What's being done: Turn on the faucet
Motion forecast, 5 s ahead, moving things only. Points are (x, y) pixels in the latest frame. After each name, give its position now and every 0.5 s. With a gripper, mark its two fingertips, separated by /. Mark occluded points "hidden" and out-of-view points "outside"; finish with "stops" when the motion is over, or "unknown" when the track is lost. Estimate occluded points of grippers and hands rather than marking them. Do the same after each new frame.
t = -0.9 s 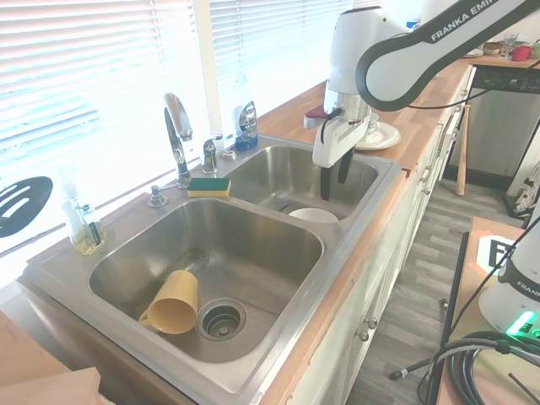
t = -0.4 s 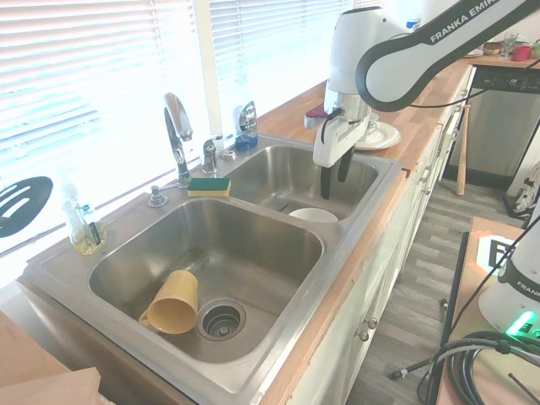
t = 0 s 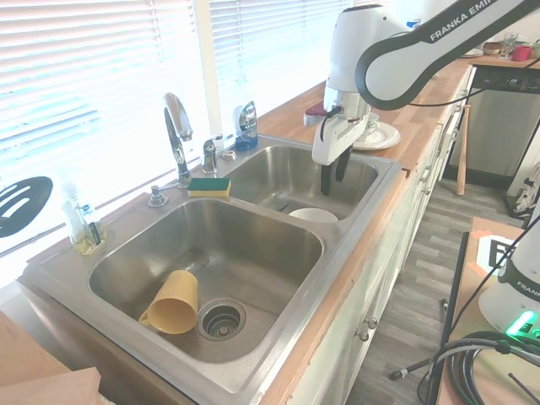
gripper: (341, 180)/(327, 195) (337, 184)/(330, 191) (320, 179)/(317, 182) (271, 168)/(271, 168) (239, 160)/(239, 160) (221, 152)/(221, 152) (213, 144)/(213, 144) (212, 131)/(212, 131) (210, 125)/(210, 125) (227, 140)/(227, 140) (267, 160)/(267, 160)

